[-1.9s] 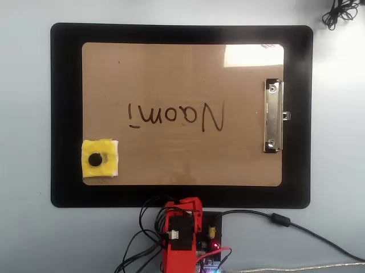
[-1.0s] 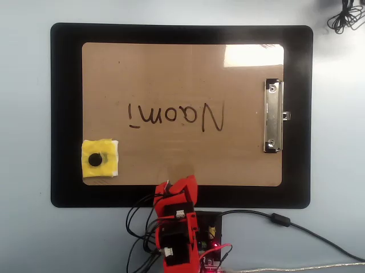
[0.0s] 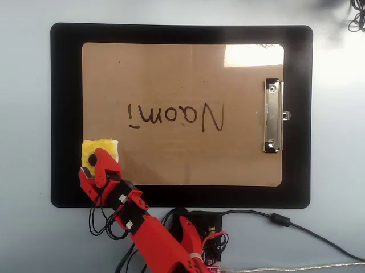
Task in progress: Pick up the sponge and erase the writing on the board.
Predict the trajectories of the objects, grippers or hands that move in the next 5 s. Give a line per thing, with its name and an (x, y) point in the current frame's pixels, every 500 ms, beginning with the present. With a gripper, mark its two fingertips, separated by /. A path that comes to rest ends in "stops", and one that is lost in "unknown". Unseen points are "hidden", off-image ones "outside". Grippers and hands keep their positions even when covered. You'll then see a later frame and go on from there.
yellow sponge with black knob: (100, 158) (101, 158) (101, 158) (128, 155) (171, 150) (214, 145) (218, 130) (219, 117) (218, 116) (207, 130) (199, 125)
red robot gripper: (82, 169)/(97, 150) (85, 166)/(99, 150) (88, 163)/(100, 149) (117, 156)/(129, 147) (162, 147)/(176, 144) (207, 138)/(223, 141) (212, 123)/(228, 127) (216, 107)/(229, 111) (218, 103)/(228, 107) (205, 117)/(216, 120) (197, 113)/(207, 115)

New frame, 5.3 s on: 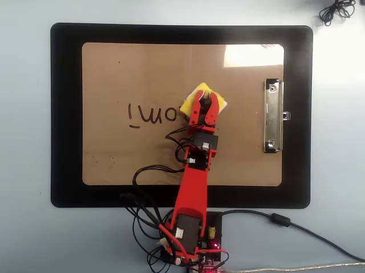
yellow sponge with black knob: (204, 104) (205, 131) (187, 129) (181, 108) (168, 121) (177, 141) (178, 134) (169, 126) (160, 139) (152, 146) (145, 143)
red robot gripper: (201, 92)/(212, 93) (204, 118)/(214, 121) (183, 117)/(194, 118) (175, 97)/(186, 97) (161, 110)/(172, 109) (171, 129)/(181, 129) (173, 123)/(185, 123) (163, 114)/(175, 114) (152, 128)/(164, 126) (143, 135)/(154, 132) (134, 132)/(146, 129)

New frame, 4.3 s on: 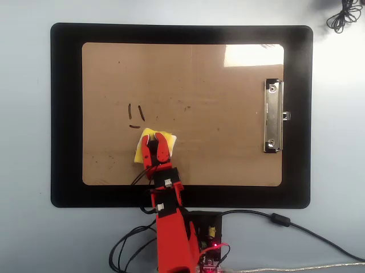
yellow sponge with black knob: (155, 147) (148, 144) (141, 141) (127, 126) (162, 121) (189, 118) (174, 110) (104, 159) stops
red robot gripper: (146, 136)/(157, 134) (138, 133)/(149, 130) (129, 131)/(141, 127) (114, 115)/(126, 111) (154, 109)/(165, 108) (185, 105)/(196, 107) (168, 98)/(179, 98) (88, 150)/(99, 143) (113, 166)/(123, 160) (137, 182)/(147, 176) (156, 195)/(166, 190)

